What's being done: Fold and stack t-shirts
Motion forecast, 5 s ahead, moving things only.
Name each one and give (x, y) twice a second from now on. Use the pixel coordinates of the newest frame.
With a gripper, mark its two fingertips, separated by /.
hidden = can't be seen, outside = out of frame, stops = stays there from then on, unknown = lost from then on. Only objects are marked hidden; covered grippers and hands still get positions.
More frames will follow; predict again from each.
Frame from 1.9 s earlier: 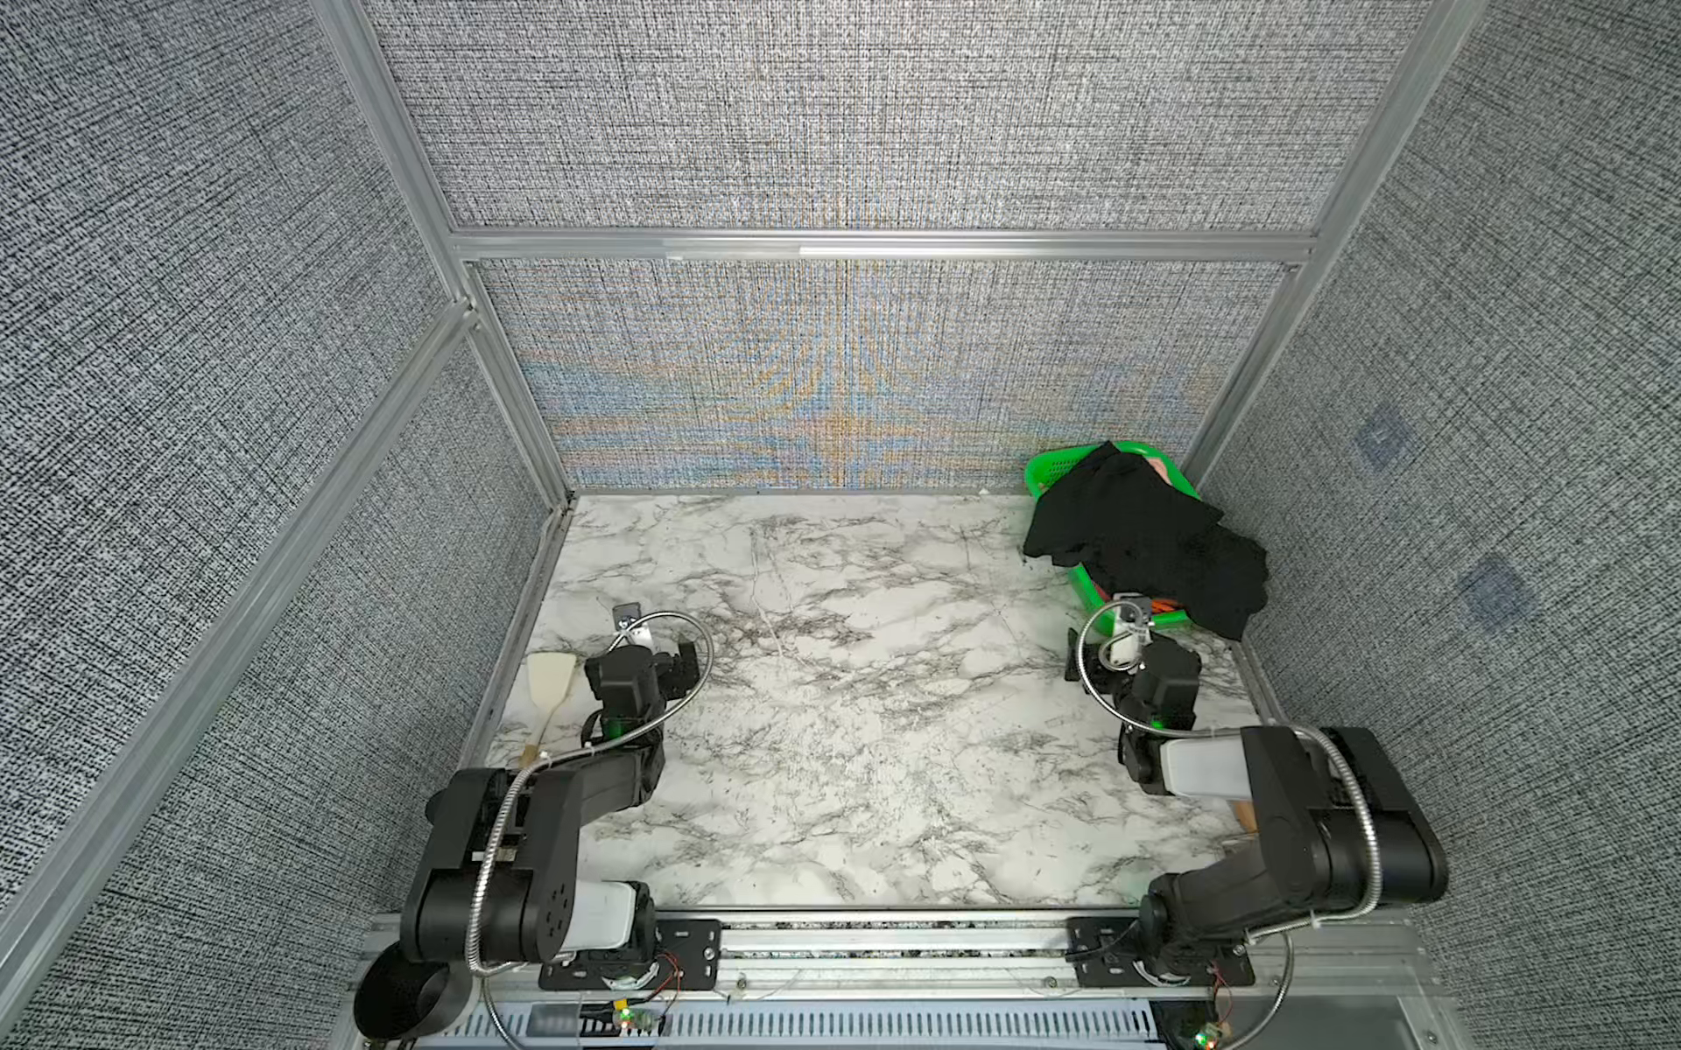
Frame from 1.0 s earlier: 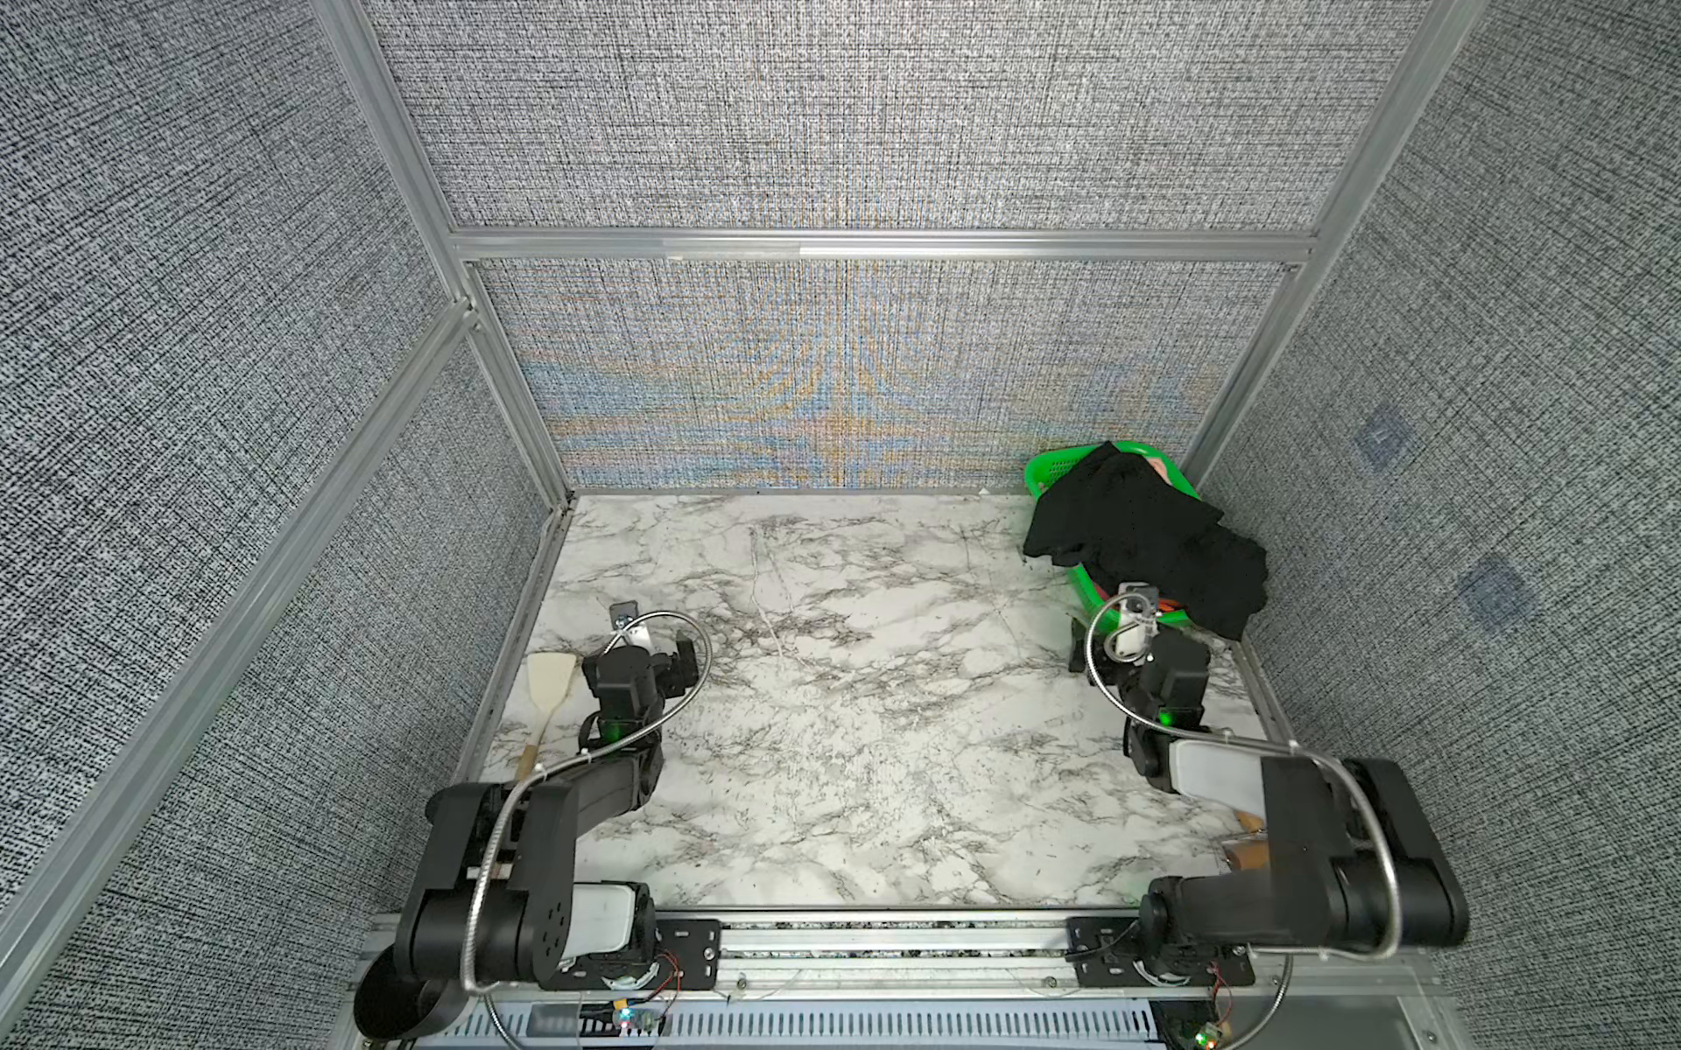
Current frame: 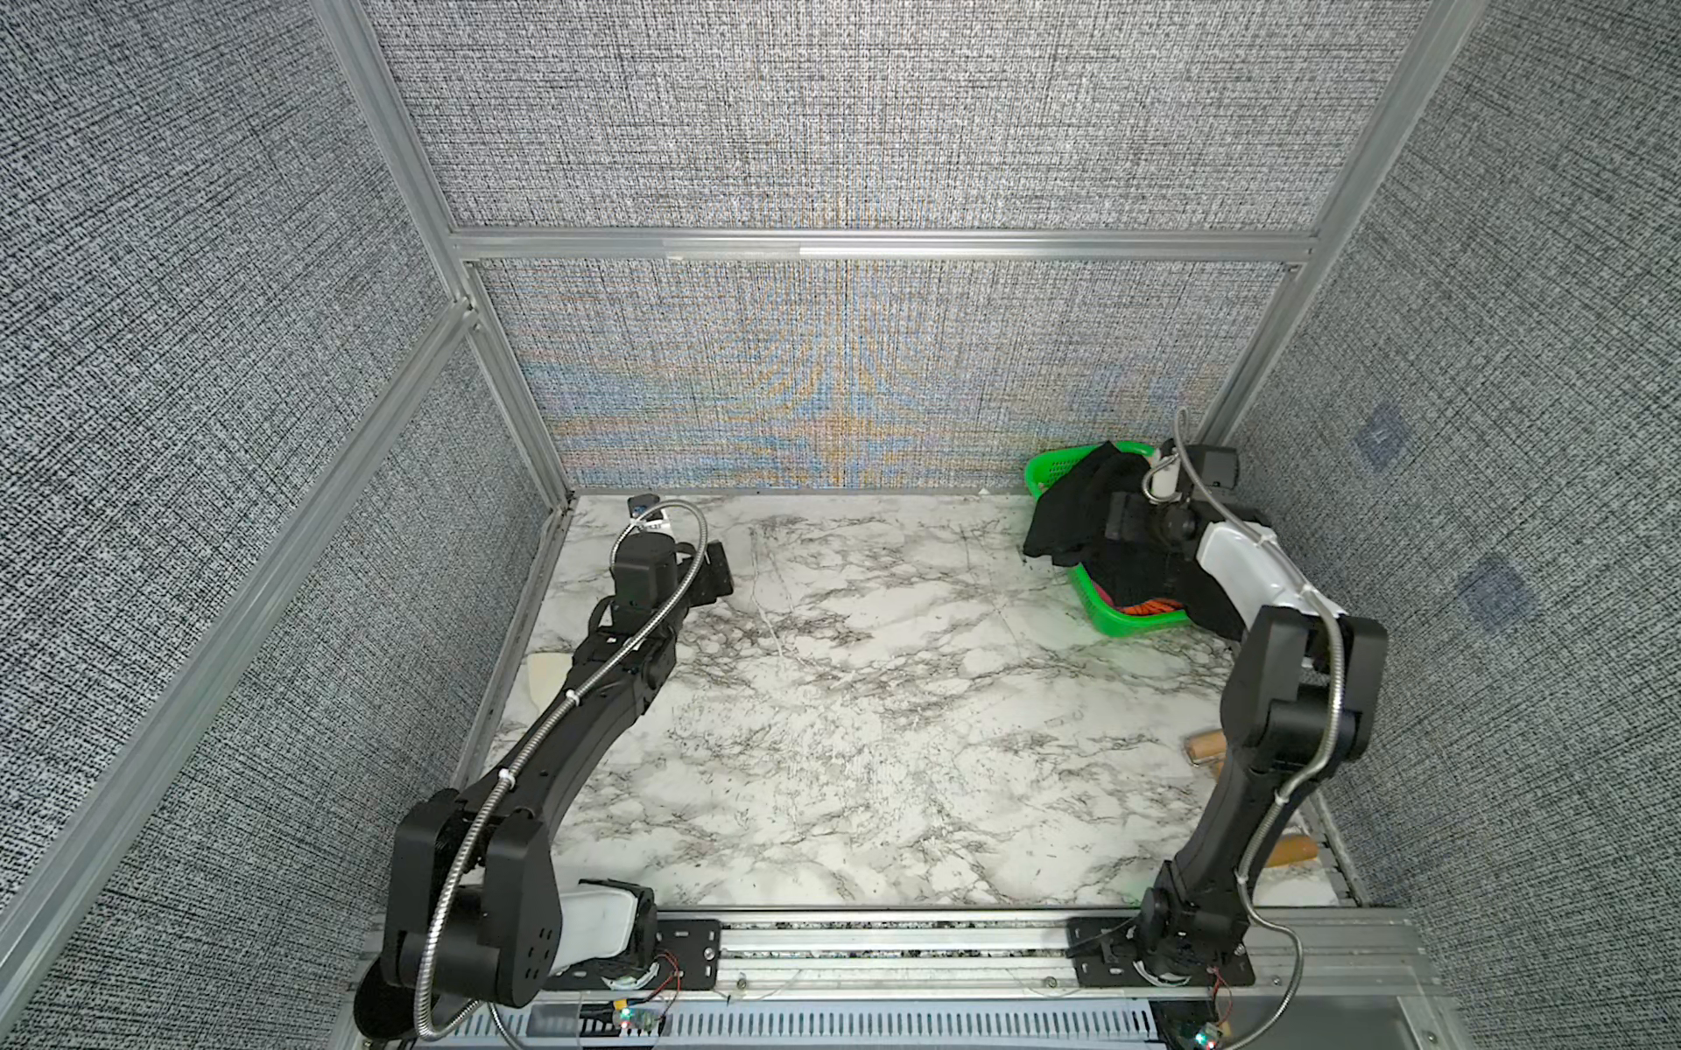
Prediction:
black t-shirt: (1143, 538) (1137, 538) (1132, 551) (1128, 559) (1125, 559) (1124, 559) (1121, 552) (1081, 543) (946, 594) (855, 629) (907, 597)
left gripper: (636, 546)/(722, 543) (620, 546)/(709, 543) (623, 553)/(711, 550) (625, 558)/(714, 556) (627, 568)/(717, 565) (630, 574)/(719, 571) (641, 568)/(731, 565) (671, 541)/(767, 539) (666, 523)/(773, 521) (727, 574)/(800, 573) (791, 607)/(830, 601)
right gripper: (1108, 509)/(1164, 514) (1111, 533)/(1132, 538) (1126, 526)/(1153, 533) (1124, 543)/(1156, 553) (1125, 590)/(1146, 596) (1150, 594)/(1164, 600) (1162, 559)/(1175, 564) (1097, 448)/(1110, 454) (980, 367)/(991, 375) (919, 423)/(929, 431) (1012, 398)/(1020, 408)

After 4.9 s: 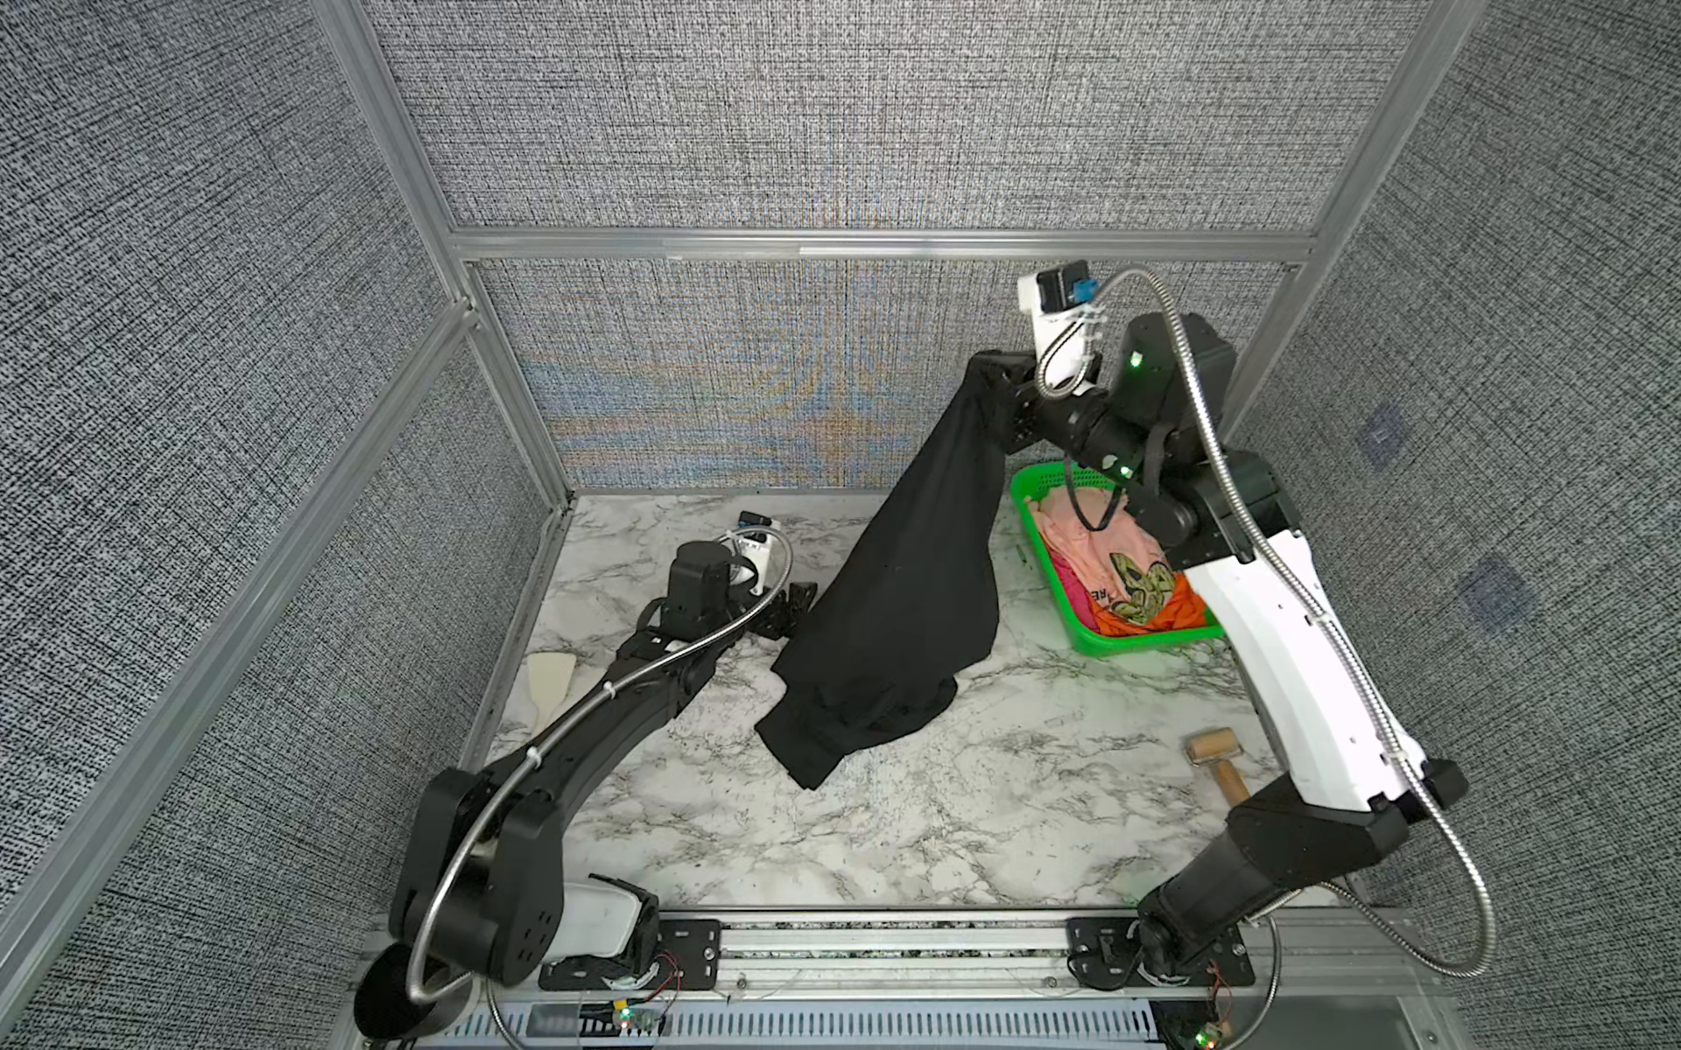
black t-shirt: (901, 593) (932, 612) (948, 638) (938, 648) (930, 655) (926, 660) (926, 634) (927, 617) (935, 636) stops
left gripper: (777, 593)/(817, 588) (846, 661)/(885, 651) (809, 619)/(843, 588) (796, 669)/(820, 637) (792, 695)/(810, 662) (794, 704)/(811, 667) (800, 724)/(810, 683) (817, 726)/(823, 682) (846, 703)/(853, 661) (868, 698)/(876, 660) (866, 694)/(869, 676)
right gripper: (1001, 391)/(1009, 402) (1059, 425)/(1066, 436) (1085, 478)/(1093, 488) (1077, 483)/(1089, 513) (1035, 533)/(1049, 576) (962, 642)/(973, 681) (948, 615)/(955, 637) (943, 586)/(948, 597) (962, 612)/(967, 626) (972, 613)/(978, 626) (979, 614)/(984, 629)

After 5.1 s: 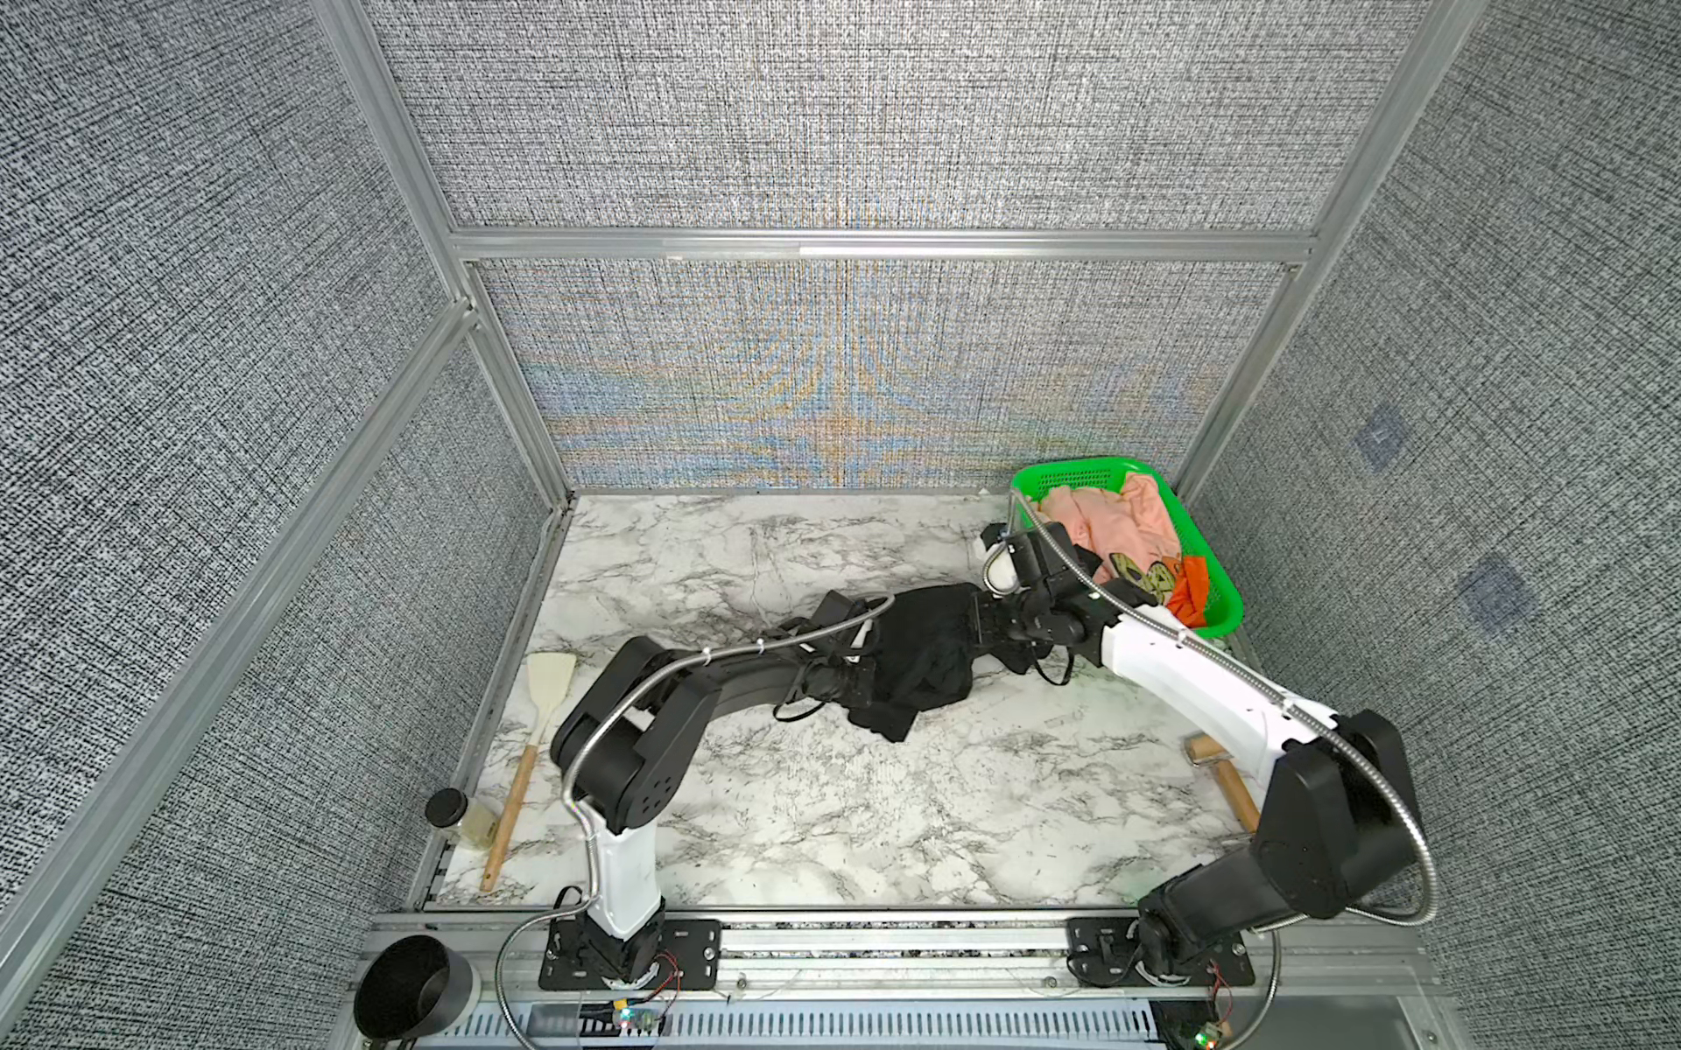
black t-shirt: (946, 638) (841, 609) (776, 566) (800, 549) (823, 562) (843, 575) (835, 573) (817, 556) (830, 581) (854, 629) (856, 644)
left gripper: (864, 693)/(867, 680) (779, 518)/(789, 515) (761, 449)/(771, 446) (768, 419)/(778, 416) (758, 425)/(768, 421) (727, 458)/(737, 455) (716, 474)/(727, 469) (723, 461)/(733, 458) (770, 554)/(780, 550) (782, 597)/(793, 592) (777, 586)/(792, 583)
right gripper: (980, 614)/(985, 630) (940, 611)/(951, 640) (896, 603)/(915, 634) (867, 585)/(882, 620) (897, 581)/(907, 599) (952, 560)/(960, 570) (968, 531)/(976, 542) (949, 498)/(957, 508) (937, 549)/(947, 558) (946, 605)/(957, 613) (954, 607)/(967, 617)

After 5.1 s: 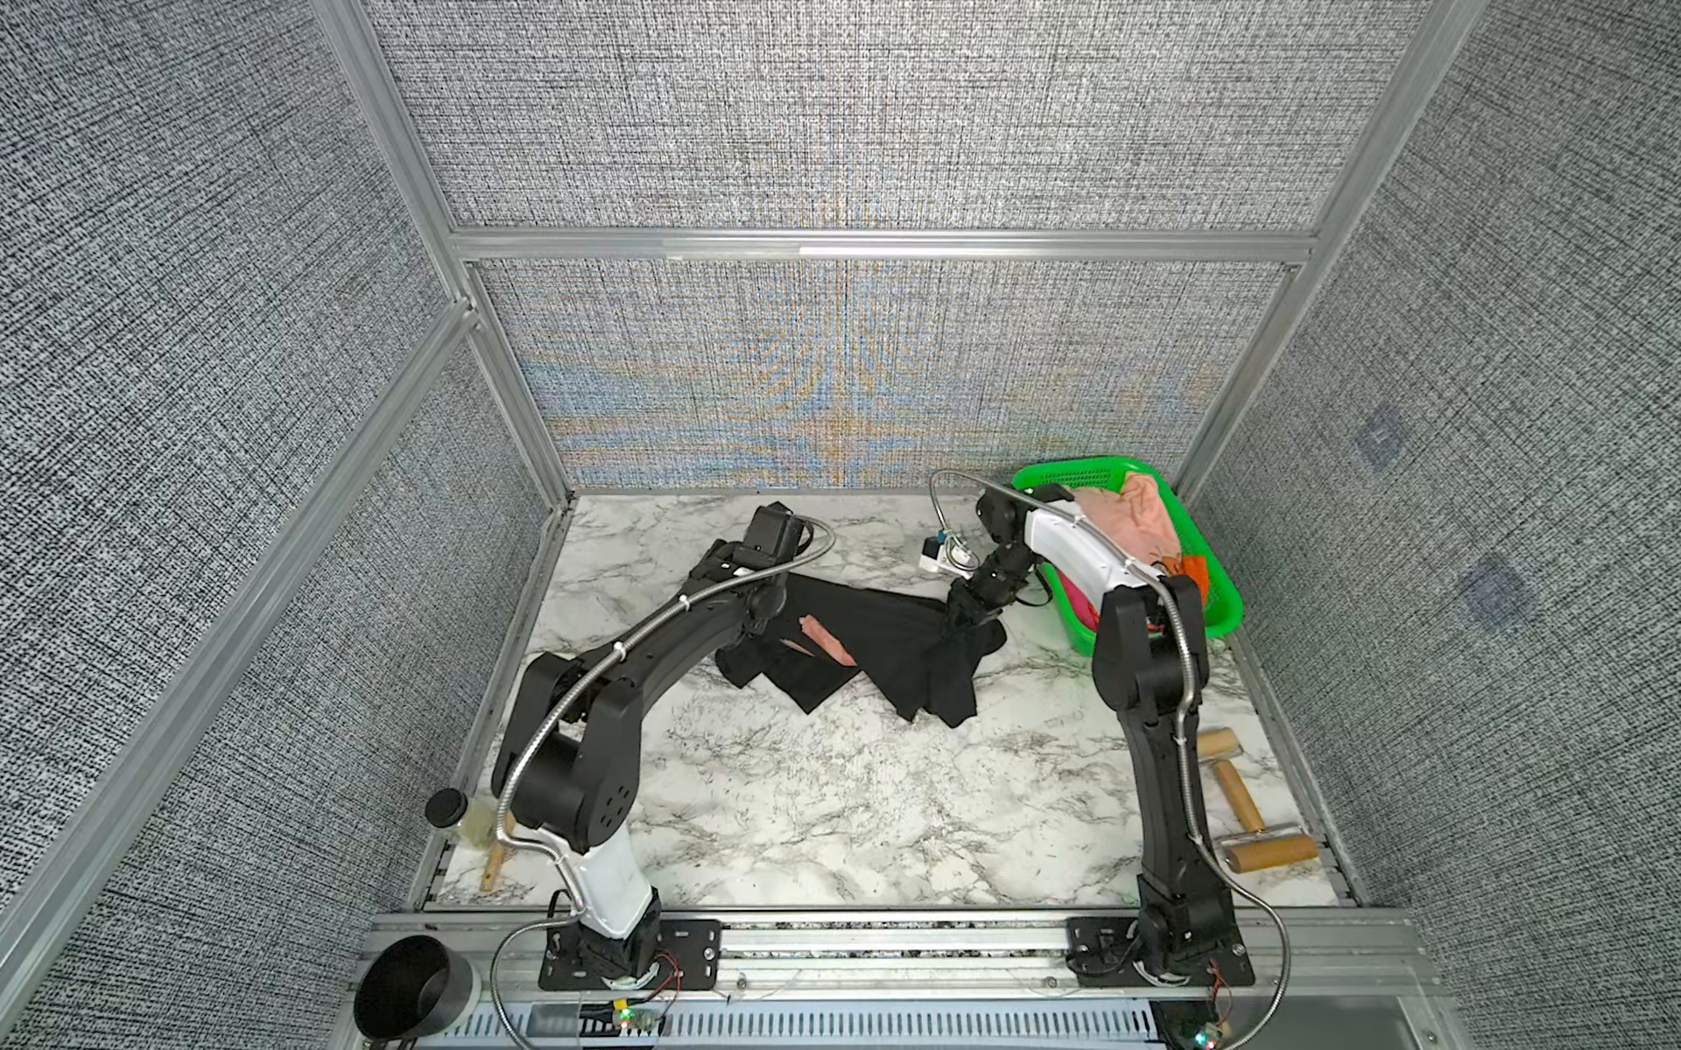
black t-shirt: (856, 646) (853, 644) (848, 640) (848, 638) (846, 635) (868, 637) (881, 636) (874, 638) (873, 638) (872, 638) (873, 616)
left gripper: (777, 585)/(793, 583) (779, 594)/(803, 583) (780, 598)/(809, 583) (767, 604)/(796, 588) (762, 599)/(791, 585) (797, 623)/(822, 610) (816, 642)/(838, 635) (751, 625)/(783, 632) (751, 615)/(772, 613) (751, 605)/(761, 595) (732, 568)/(738, 557)
right gripper: (956, 606)/(969, 617) (935, 634)/(958, 653) (890, 677)/(919, 701) (890, 690)/(906, 703) (914, 669)/(927, 680) (981, 596)/(991, 606) (1028, 592)/(1036, 602) (1035, 617)/(1043, 627) (1034, 617)/(1042, 627) (1033, 617)/(1041, 627) (1051, 594)/(1059, 605)

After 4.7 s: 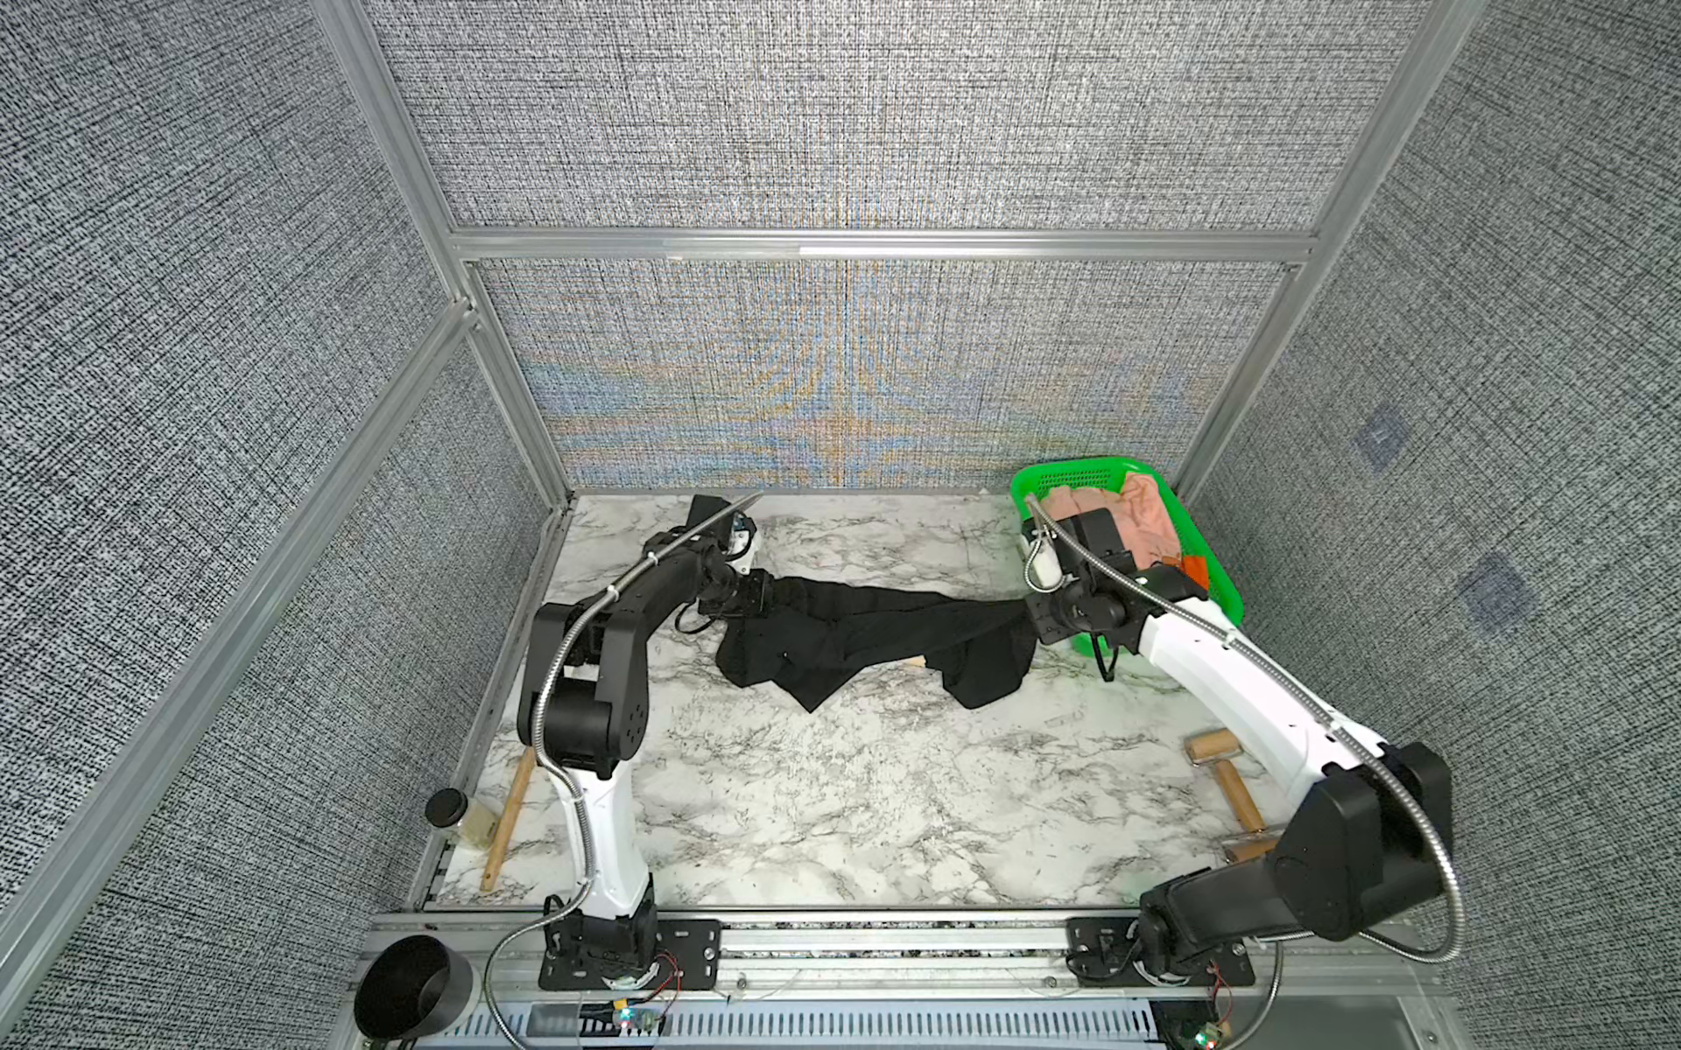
black t-shirt: (872, 638) (873, 601) (874, 564) (848, 567) (823, 411) (834, 519) (830, 583) (822, 612) (822, 635) (827, 648) (826, 653)
left gripper: (751, 601)/(756, 588) (719, 546)/(725, 535) (687, 491)/(694, 483) (659, 417)/(667, 409) (586, 283)/(596, 276) (647, 571)/(655, 563) (657, 690)/(665, 681) (646, 735)/(654, 725) (646, 759)/(654, 748) (646, 691)/(667, 663) (657, 666)/(676, 643)
right gripper: (1032, 617)/(1040, 627) (1063, 579)/(1071, 589) (1094, 541)/(1102, 551) (1043, 477)/(1051, 487) (1051, 370)/(1059, 381) (1017, 575)/(1028, 585) (1008, 669)/(1019, 680) (1011, 711)/(1022, 722) (1011, 730)/(1027, 743) (996, 642)/(1020, 669) (987, 623)/(1009, 642)

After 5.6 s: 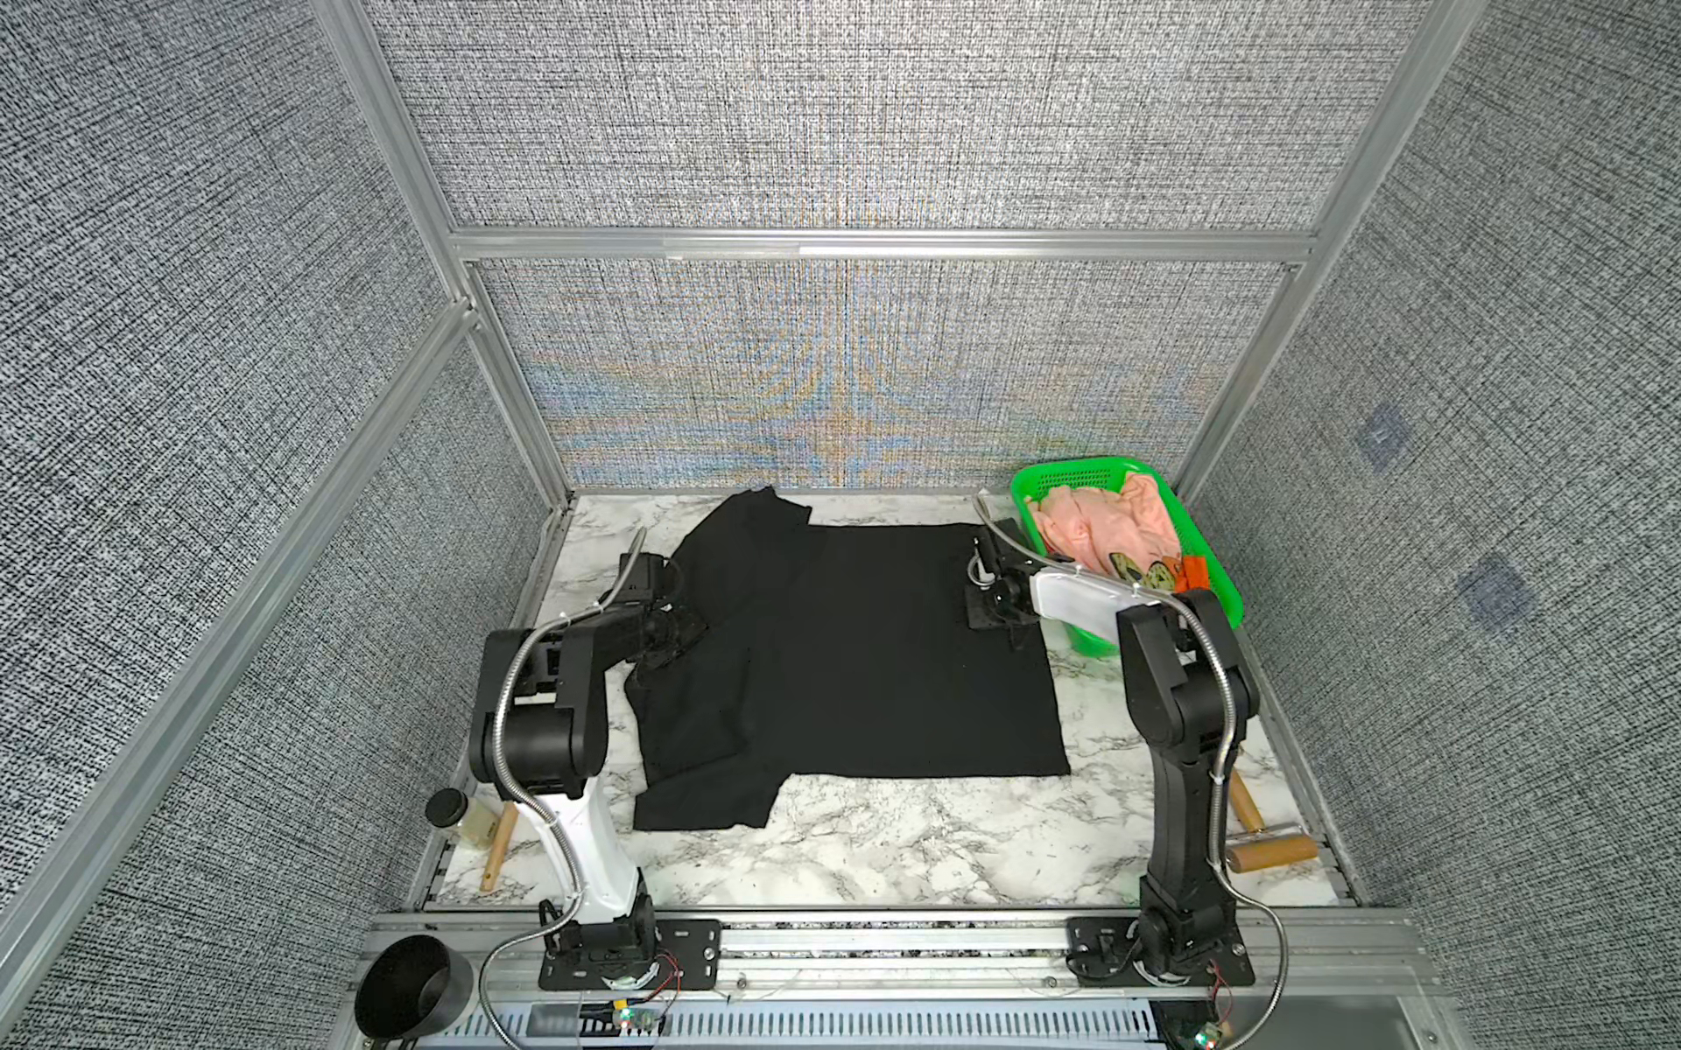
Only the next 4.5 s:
black t-shirt: (825, 656) (809, 698) (806, 706) (806, 706) (808, 705) (812, 703) (816, 701) (819, 701) (814, 692) (804, 670)
left gripper: (672, 648)/(686, 638) (653, 692)/(666, 682) (642, 602)/(674, 581) (643, 569)/(678, 545) (643, 566)/(675, 545) (643, 564)/(672, 549) (662, 558)/(687, 538) (683, 556)/(702, 543) (688, 550)/(703, 543) (685, 526)/(698, 522)
right gripper: (977, 619)/(993, 625) (977, 652)/(993, 658) (973, 573)/(1001, 586) (959, 551)/(991, 561) (962, 551)/(989, 559) (972, 549)/(993, 556) (972, 549)/(989, 554) (970, 549)/(984, 554) (971, 545)/(984, 550) (977, 528)/(990, 533)

